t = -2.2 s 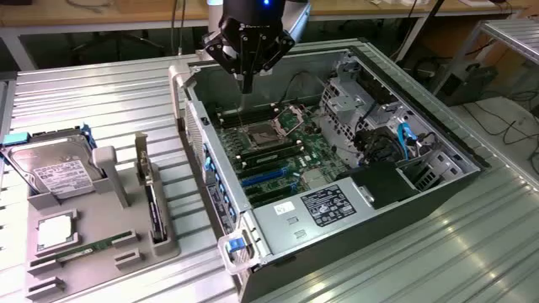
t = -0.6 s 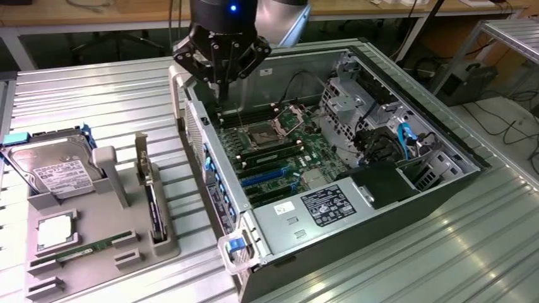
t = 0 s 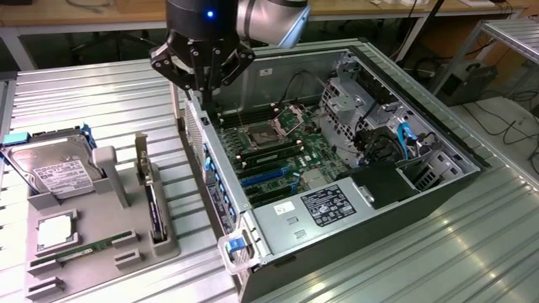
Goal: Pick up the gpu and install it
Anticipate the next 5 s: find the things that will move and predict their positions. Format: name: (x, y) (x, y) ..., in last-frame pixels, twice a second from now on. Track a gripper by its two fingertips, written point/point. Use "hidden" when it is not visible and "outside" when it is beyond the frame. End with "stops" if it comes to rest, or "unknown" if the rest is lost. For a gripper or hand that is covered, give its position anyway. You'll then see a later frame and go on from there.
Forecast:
gripper: (210, 106)/(209, 106) (197, 112)/(197, 112) (184, 120)/(184, 120) (173, 129)/(173, 129) (162, 138)/(162, 138) (144, 150)/(143, 150) stops

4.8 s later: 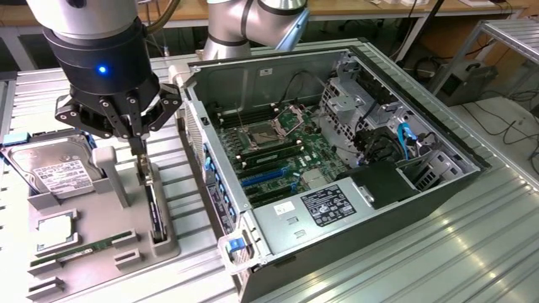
gripper: (141, 151)/(140, 151) (148, 150)/(134, 153) (151, 149)/(130, 153) (151, 149)/(130, 153) (151, 151)/(131, 155) (153, 159)/(132, 163) (154, 166)/(134, 170) (156, 171)/(136, 175) (157, 175)/(137, 179) (158, 178)/(139, 183) (158, 182)/(140, 186)

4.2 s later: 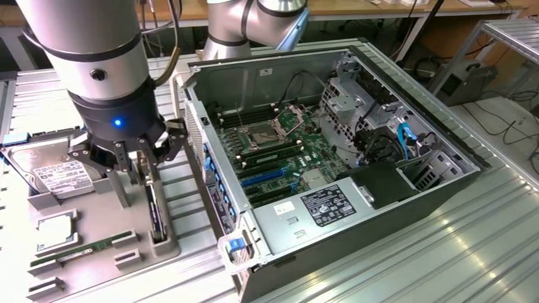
gripper: (157, 176)/(138, 180) (158, 180)/(139, 184) (159, 183)/(140, 188) (160, 187)/(141, 192) (160, 189)/(142, 193) (159, 190)/(142, 194) (159, 192)/(142, 196) (159, 194)/(142, 199) stops

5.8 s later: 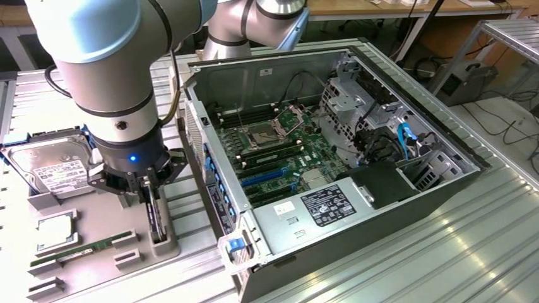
graphics card: (153, 201) (153, 201) (153, 201) (153, 201) (152, 200) (152, 199) (151, 198) (150, 196) (147, 187) (144, 177) (141, 167)
gripper: (158, 197)/(146, 200) (157, 197)/(146, 200) (157, 197)/(146, 200) (157, 197)/(146, 200) (156, 196)/(146, 199) (156, 195)/(145, 198) (155, 193)/(145, 196) (154, 189)/(144, 192) (152, 180)/(140, 183) (148, 168)/(136, 171) (147, 158)/(134, 161)

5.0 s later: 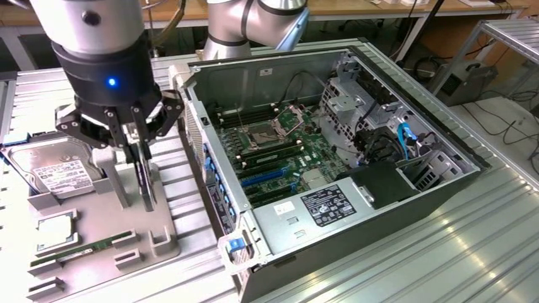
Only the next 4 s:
graphics card: (141, 167) (152, 155) (163, 143) (174, 131) (190, 124) (210, 121) (229, 118) (245, 116) (255, 115)
gripper: (147, 158)/(134, 161) (147, 146)/(134, 149) (155, 131)/(141, 134) (172, 119)/(159, 122) (190, 111)/(177, 113) (211, 106)/(198, 108) (227, 103)/(216, 105) (247, 101)/(236, 103) (261, 100)/(251, 102)

